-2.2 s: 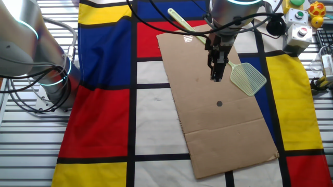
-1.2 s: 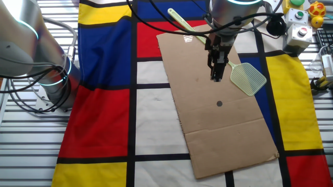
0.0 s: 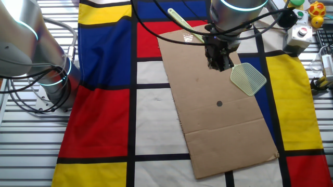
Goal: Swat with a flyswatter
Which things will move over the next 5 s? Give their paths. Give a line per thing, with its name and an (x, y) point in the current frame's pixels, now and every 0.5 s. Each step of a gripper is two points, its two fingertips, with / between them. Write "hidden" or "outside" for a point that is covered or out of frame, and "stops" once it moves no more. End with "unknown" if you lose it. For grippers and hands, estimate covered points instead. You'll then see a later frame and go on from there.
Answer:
gripper: (210, 64)/(214, 71) (212, 67)/(212, 67) (219, 60)/(219, 60) (219, 60)/(219, 60) (221, 61)/(221, 61) (221, 61)/(221, 61) (219, 56)/(219, 56) (208, 34)/(208, 34) (200, 25)/(200, 25) (195, 27)/(200, 27) (197, 27)/(198, 27)

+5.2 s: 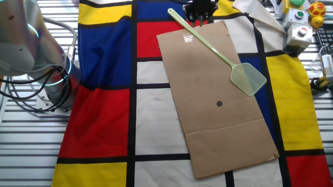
gripper: (195, 27)/(200, 27) (195, 27)/(200, 26) (190, 22)/(197, 21) (181, 21)/(190, 18) stops

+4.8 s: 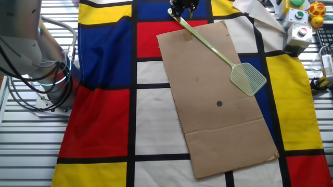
light green flyswatter: (221, 55) (221, 55) (221, 55) (221, 55) (221, 55) (221, 55) (221, 55) (213, 65) (210, 68) (210, 69) (208, 71)
gripper: (180, 22)/(189, 19) (180, 22)/(189, 19) (181, 22)/(189, 19) (180, 23)/(189, 20) (182, 27)/(190, 24) (182, 28)/(190, 25) (182, 29)/(190, 26) (184, 28)/(188, 26) (184, 25)/(187, 24) (183, 25)/(187, 24) (184, 29)/(188, 29)

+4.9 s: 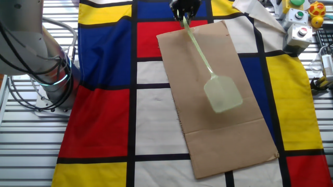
light green flyswatter: (210, 69) (202, 77) (197, 78) (203, 76) (210, 73) (213, 71) (214, 70) (215, 68) (211, 70) (207, 73) (207, 73)
gripper: (184, 28)/(187, 27) (184, 34)/(188, 33) (185, 33)/(189, 32) (186, 32)/(190, 31) (190, 28)/(194, 27) stops

